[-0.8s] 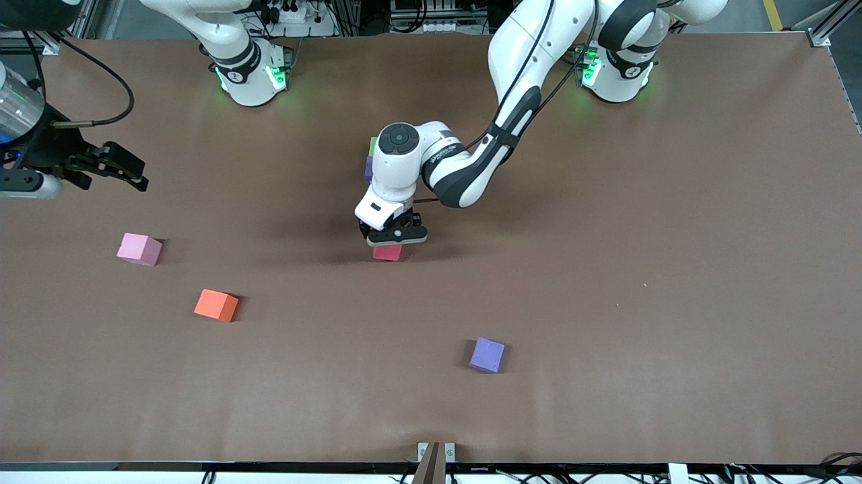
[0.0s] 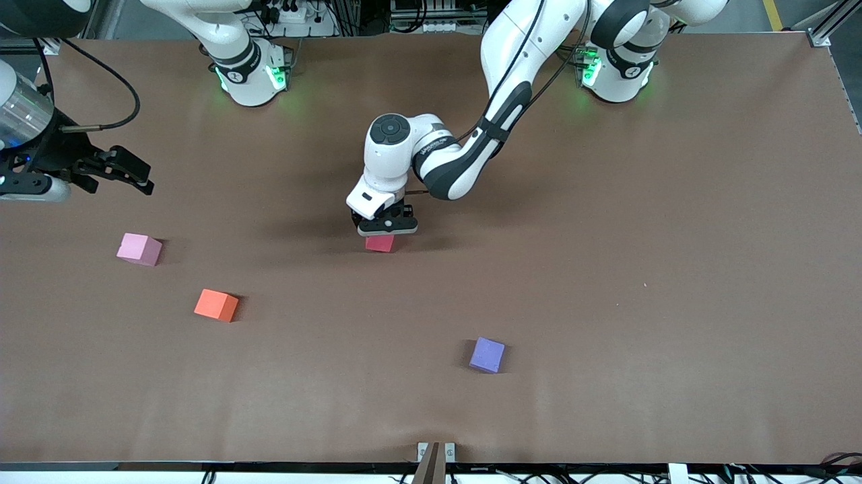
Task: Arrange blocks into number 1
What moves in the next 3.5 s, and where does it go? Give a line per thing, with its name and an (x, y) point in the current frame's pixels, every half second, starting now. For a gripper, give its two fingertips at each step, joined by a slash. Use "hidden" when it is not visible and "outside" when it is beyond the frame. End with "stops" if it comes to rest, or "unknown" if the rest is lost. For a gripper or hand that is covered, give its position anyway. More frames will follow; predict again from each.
robot's left gripper: (368, 234)/(389, 233) (360, 230)/(395, 229) (386, 254)/(422, 248) (466, 291)/(505, 274) (595, 283)/(635, 257) (664, 229)/(712, 215) (710, 190)/(766, 181) (704, 162)/(766, 162)
robot's right gripper: (99, 189)/(150, 191) (91, 196)/(141, 199) (92, 197)/(142, 200) (89, 197)/(139, 200) (83, 203)/(132, 207) (78, 204)/(127, 209) (80, 205)/(129, 209) (83, 209)/(132, 213)

